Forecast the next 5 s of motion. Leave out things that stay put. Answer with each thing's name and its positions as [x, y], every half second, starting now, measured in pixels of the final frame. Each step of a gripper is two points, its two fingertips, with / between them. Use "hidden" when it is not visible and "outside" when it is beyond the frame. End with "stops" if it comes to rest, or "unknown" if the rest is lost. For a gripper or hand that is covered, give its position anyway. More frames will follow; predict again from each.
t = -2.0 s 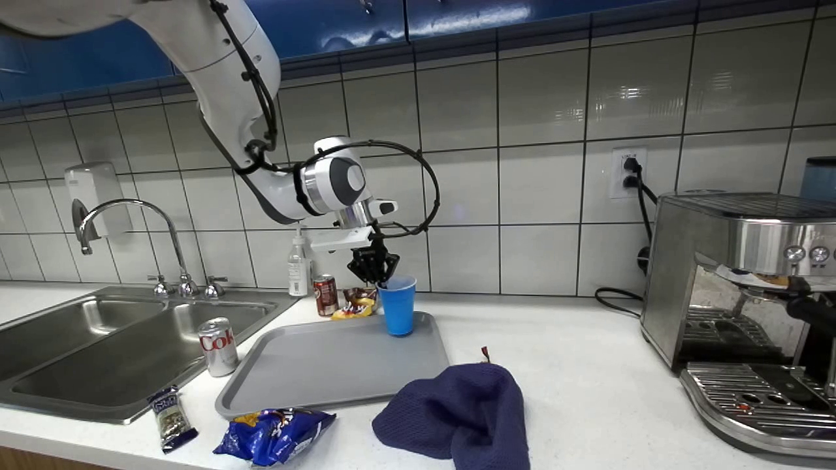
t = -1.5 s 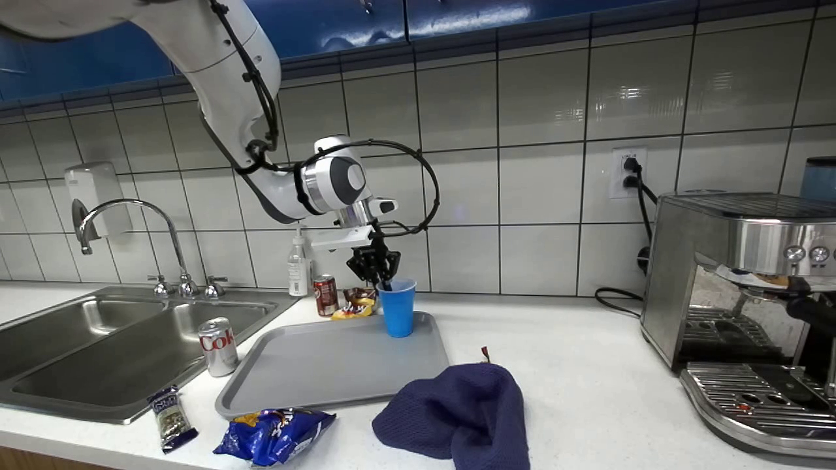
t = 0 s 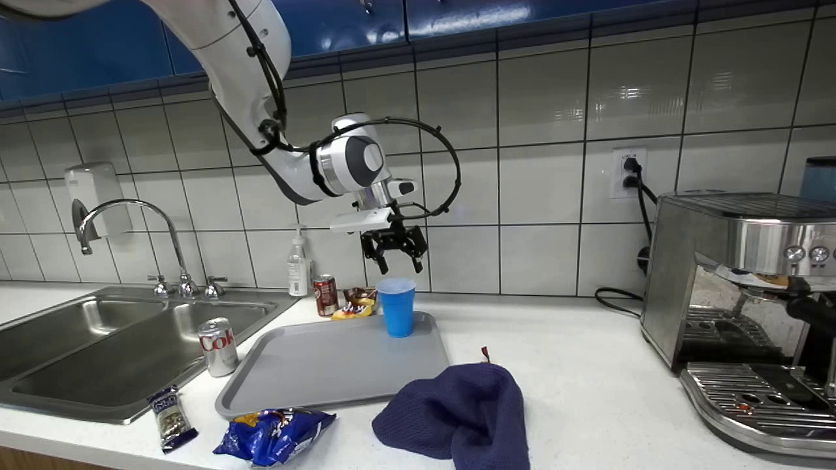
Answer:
gripper: [419, 271]/[387, 274] [426, 268]/[392, 271] [426, 269]/[392, 271] [428, 268]/[394, 270] [440, 266]/[405, 266] [454, 276]/[416, 276] [466, 287]/[425, 284] [478, 299]/[434, 294] [487, 323]/[439, 317] [515, 343]/[460, 337] [519, 360]/[463, 356]

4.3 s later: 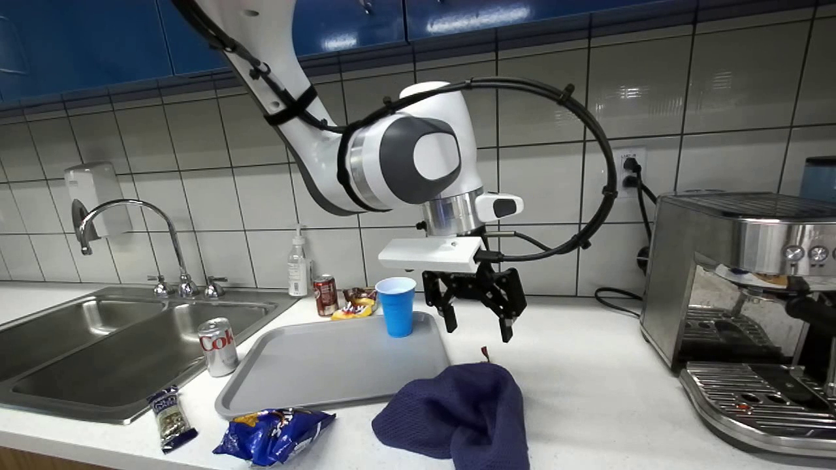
navy blue cloth: [460, 418] [460, 418] [460, 418] [460, 420] [460, 422] [460, 424] [461, 427] [462, 422] [464, 402] [457, 378] [451, 361]
gripper: [507, 338]/[454, 332] [520, 353]/[464, 349] [516, 375]/[460, 370] [508, 389]/[454, 384] [510, 405]/[456, 400] [514, 414]/[461, 410] [498, 418]/[476, 416] [490, 405]/[486, 405] [489, 364]/[485, 364] [482, 334]/[479, 334] [476, 316]/[473, 316]

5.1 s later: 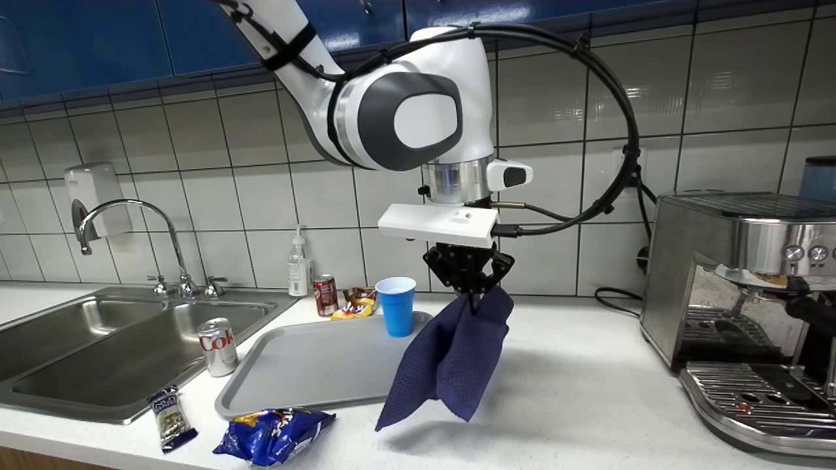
navy blue cloth: [449, 356] [435, 349] [418, 340] [402, 338] [389, 338] [378, 341] [373, 347] [371, 354] [369, 360] [367, 366] [368, 369]
gripper: [475, 313]/[471, 312] [459, 304]/[456, 304] [441, 298]/[438, 298] [425, 300]/[422, 300] [413, 302]/[410, 301] [403, 309]/[401, 308] [398, 318]/[396, 317] [395, 326]/[393, 325] [394, 333]/[392, 332] [394, 342]/[392, 341] [395, 347]/[393, 346]

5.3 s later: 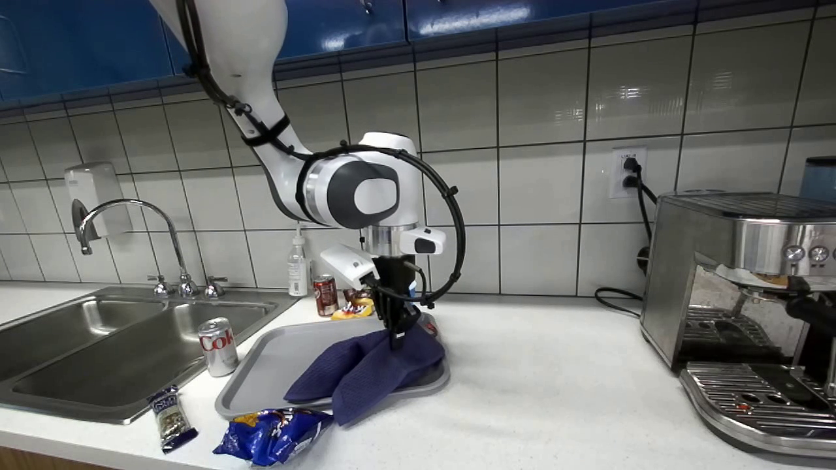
gripper: [396, 349]/[395, 347] [401, 352]/[392, 345] [410, 352]/[386, 334] [421, 350]/[393, 330] [436, 339]/[403, 320] [440, 334]/[403, 316] [440, 330]/[399, 312] [437, 331]/[393, 313] [436, 332]/[392, 314] [436, 332]/[392, 314] [431, 337]/[388, 318]

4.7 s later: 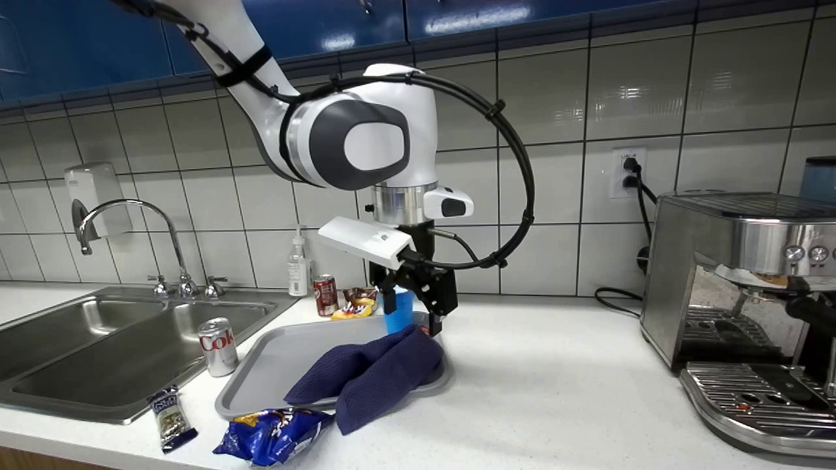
gripper: [436, 332]/[392, 315] [416, 342]/[374, 323] [378, 356]/[339, 336] [336, 376]/[303, 353] [307, 385]/[276, 363] [293, 381]/[261, 361] [290, 381]/[258, 361] [288, 391]/[255, 372] [283, 409]/[252, 389] [280, 421]/[250, 400] [281, 420]/[252, 399]

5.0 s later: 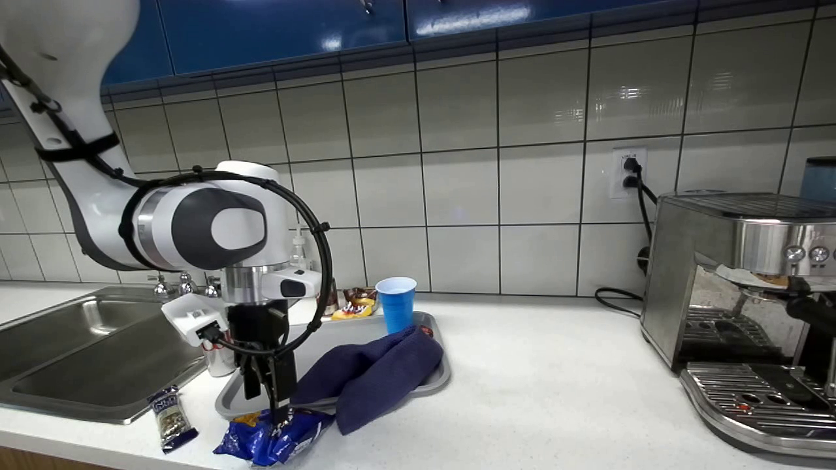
blue chip bag: [273, 436] [273, 436] [273, 436] [273, 436] [274, 435] [274, 431] [274, 411] [277, 383] [269, 363] [254, 360] [253, 358]
gripper: [281, 420]/[252, 399] [286, 421]/[262, 398] [288, 423]/[268, 399] [283, 422]/[275, 412] [279, 417]/[279, 417] [278, 414]/[278, 414] [279, 392]/[278, 392] [281, 363]/[281, 363] [275, 345]/[275, 345] [257, 344]/[257, 343] [257, 340]/[257, 340]

